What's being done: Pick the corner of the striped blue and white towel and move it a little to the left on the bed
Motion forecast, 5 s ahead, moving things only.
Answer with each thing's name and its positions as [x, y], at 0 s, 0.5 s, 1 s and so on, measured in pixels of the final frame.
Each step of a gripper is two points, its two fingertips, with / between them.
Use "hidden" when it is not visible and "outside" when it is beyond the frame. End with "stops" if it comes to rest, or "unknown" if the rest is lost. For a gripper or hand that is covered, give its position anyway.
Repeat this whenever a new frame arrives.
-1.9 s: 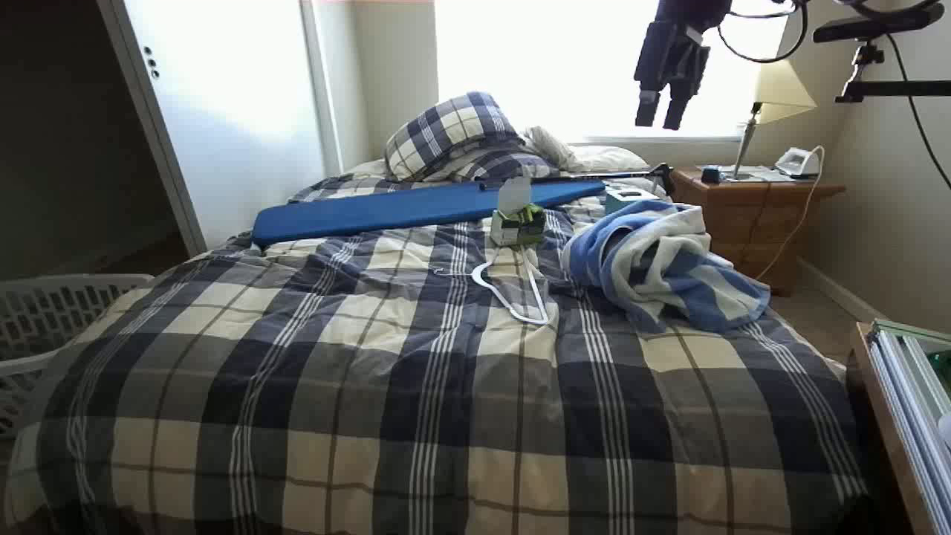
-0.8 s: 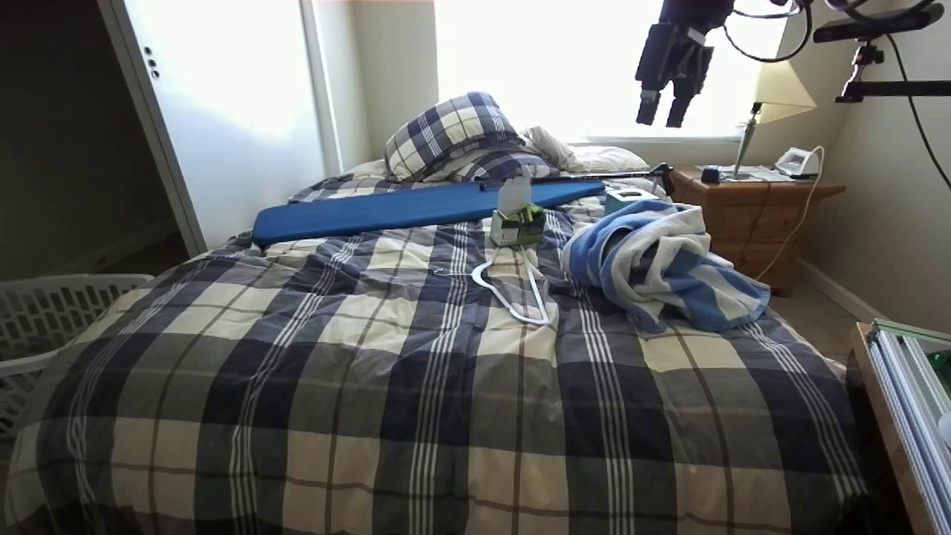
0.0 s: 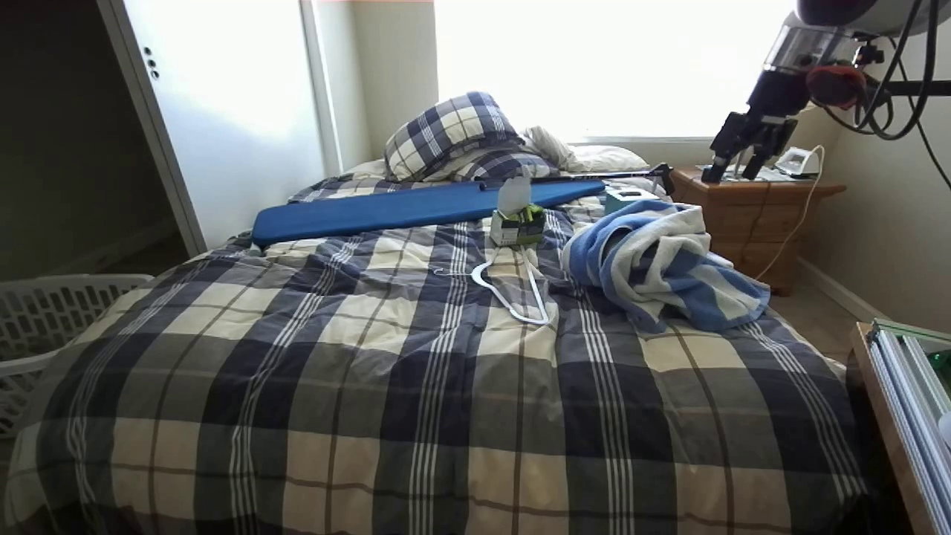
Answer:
gripper: [745, 178]/[714, 180] [773, 204]/[739, 210] [777, 209]/[741, 213] [789, 223]/[751, 222] [782, 232]/[744, 230] [779, 237]/[742, 235] [771, 266]/[732, 264] [763, 285]/[726, 283] [735, 298]/[714, 295] [722, 299]/[719, 298] [730, 275]/[727, 274]

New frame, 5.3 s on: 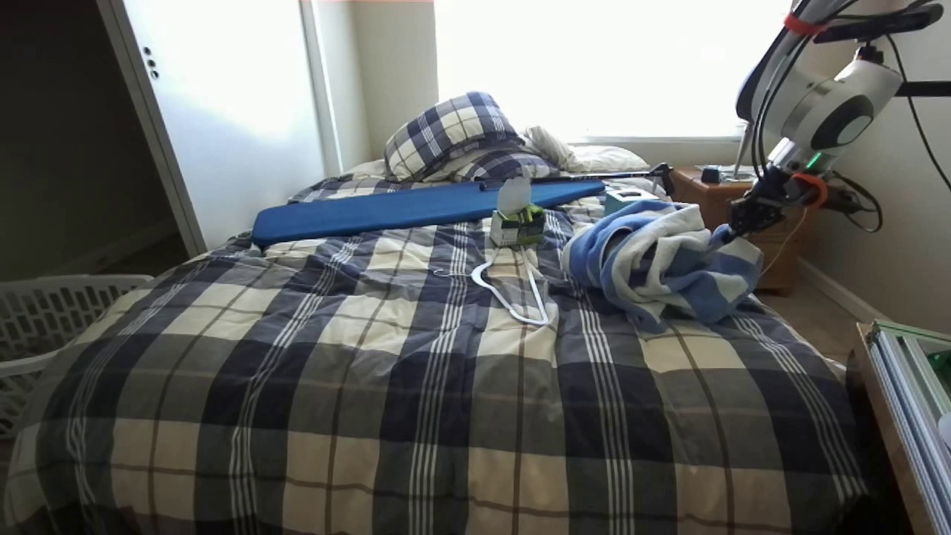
blue and white striped towel: [661, 262] [646, 248] [640, 246] [636, 247] [636, 217] [633, 187] [619, 188] [611, 201] [605, 216] [599, 230] [600, 240]
gripper: [730, 246]/[727, 245] [694, 184]/[692, 184] [669, 163]/[667, 162] [670, 165]/[668, 164] [648, 102]/[646, 101] outside outside [545, 85]/[543, 83] [526, 112]/[524, 110] [525, 121]/[523, 120] [520, 160]/[517, 160]

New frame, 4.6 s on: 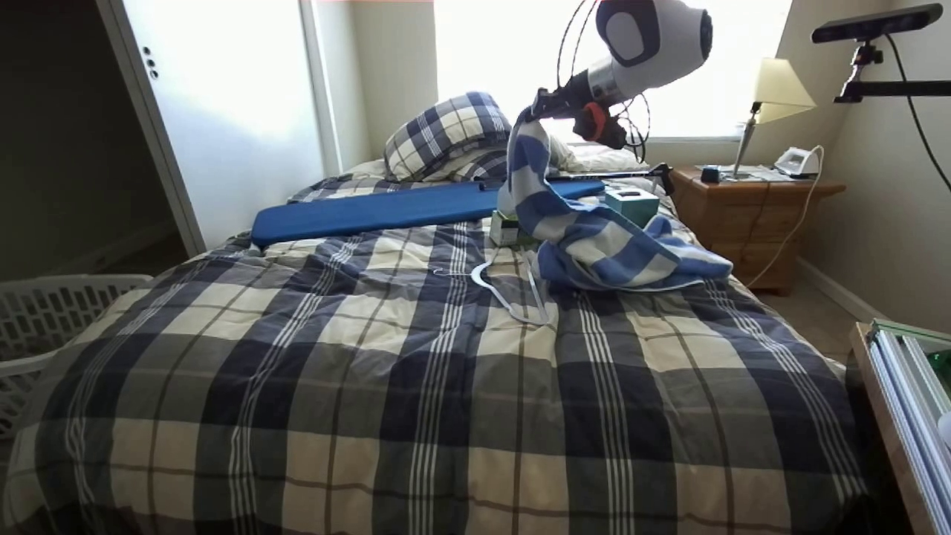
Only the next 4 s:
blue and white striped towel: [597, 233] [601, 242] [605, 251] [605, 252] [602, 252] stops
gripper: [528, 121]/[526, 120] [514, 181]/[512, 181] [495, 253]/[492, 254] [520, 257]/[516, 258] [529, 263]/[522, 266] [527, 242]/[500, 246] [547, 223]/[509, 227] [512, 213]/[472, 204] [508, 217]/[469, 207]

